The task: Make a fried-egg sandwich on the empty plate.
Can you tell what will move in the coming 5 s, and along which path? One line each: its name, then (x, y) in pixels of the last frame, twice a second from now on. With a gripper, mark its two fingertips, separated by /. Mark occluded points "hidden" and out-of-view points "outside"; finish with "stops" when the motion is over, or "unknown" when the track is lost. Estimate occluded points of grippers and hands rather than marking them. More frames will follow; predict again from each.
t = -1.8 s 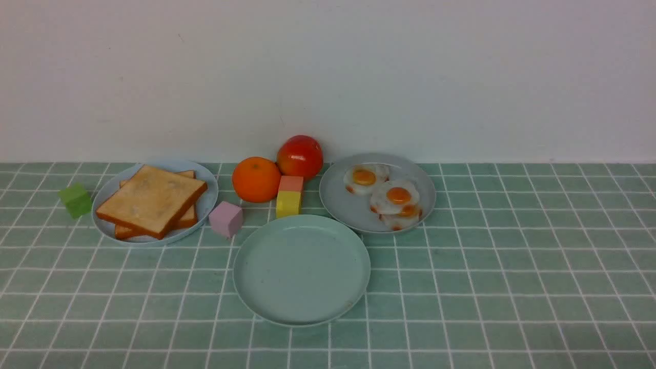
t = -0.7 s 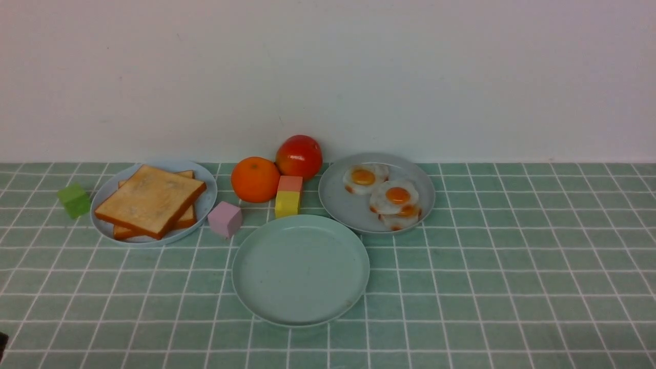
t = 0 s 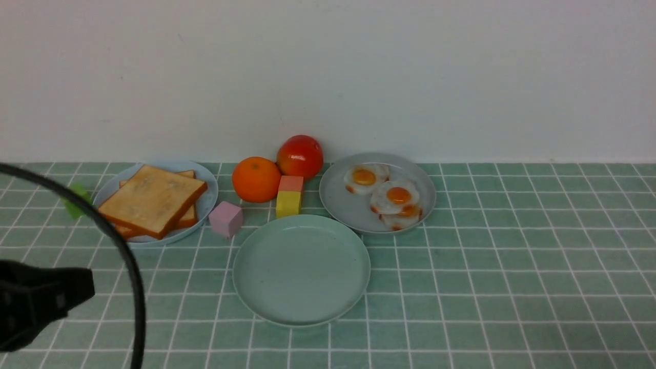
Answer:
toast slice: (152, 200) (152, 200) (152, 200) (152, 200) (152, 200) (154, 200) (156, 201) (156, 201) (203, 217) (239, 234) (264, 250)
robot's left gripper: (83, 285)/(83, 285) (130, 238)/(130, 238) (173, 215)/(173, 215) (164, 197)/(189, 205) (175, 210)/(181, 212) (177, 199)/(181, 201) (171, 187)/(191, 196) (175, 206)/(192, 215) (186, 178)/(189, 180) (310, 265)/(312, 268) (309, 258)/(328, 284)
robot's right gripper: outside outside (623, 234)/(623, 234) (635, 252)/(637, 251) (636, 271)/(638, 269) (641, 273)/(645, 271) (639, 275)/(644, 271) (631, 279)/(637, 275) (631, 292)/(638, 286) (628, 290)/(635, 283) (609, 280)/(630, 263)

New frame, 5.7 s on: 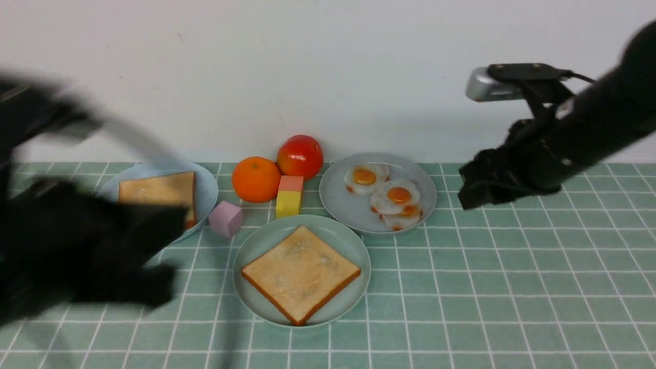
fried egg: (395, 197) (395, 197) (395, 197) (395, 197) (401, 194) (397, 199) (387, 156) (344, 197) (320, 231) (308, 248) (305, 258)
robot's left gripper: (178, 216)/(178, 216) (83, 273)/(83, 273) (88, 274)/(88, 274) (88, 274)/(88, 274) (87, 274)/(87, 274) (87, 274)/(87, 274) (70, 284)/(71, 284) stops
robot's right gripper: (461, 200)/(487, 195) (383, 195)/(404, 179) (368, 219)/(392, 192) (370, 212)/(394, 184) (375, 205)/(384, 193) (368, 194)/(370, 190) (361, 142)/(364, 137) (287, 225)/(291, 221) (290, 223)/(294, 218) (289, 234)/(292, 229) (274, 248)/(298, 225)

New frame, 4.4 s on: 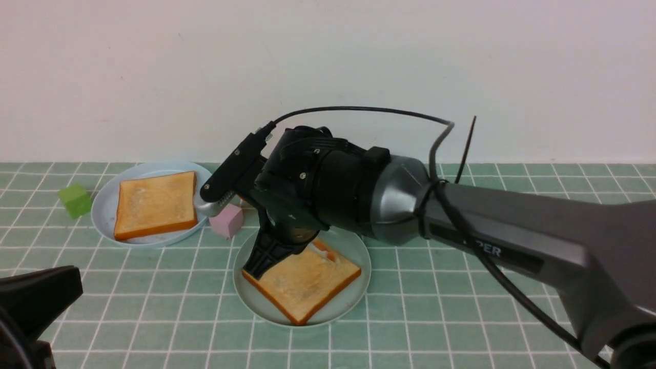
toast slice: (156, 205) (156, 205) (156, 205) (156, 205) (156, 205) (156, 205) (153, 204) (141, 197) (199, 222) (285, 266) (290, 266)
fried egg: (309, 247) (306, 253) (299, 276) (299, 276) (299, 276) (299, 276) (299, 276) (299, 276) (299, 276) hidden hidden
robot's left gripper: (71, 279)/(73, 280) (71, 280)/(74, 280) (71, 278)/(76, 279) (186, 276)/(186, 276) (177, 207)/(177, 207) (149, 196)/(160, 208) (147, 210)/(158, 231) (150, 221)/(151, 224) (213, 192)/(214, 192) (313, 268)/(313, 269) (317, 278)/(320, 282)
robot's right gripper: (289, 233)/(292, 229) (279, 242)/(296, 225) (269, 221)/(308, 191) (432, 150)/(433, 149) (619, 209)/(619, 209) outside outside outside outside outside outside

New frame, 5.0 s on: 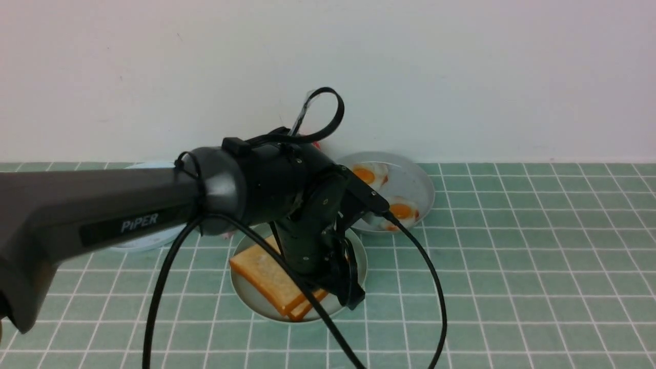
robot's left gripper: (317, 278)/(320, 282) (320, 256)/(343, 275) (235, 223)/(235, 223) (113, 338)/(113, 338) outside outside outside outside outside (55, 336)/(55, 336) outside
robot's right gripper: outside outside outside outside (598, 324)/(606, 316) outside outside outside stops

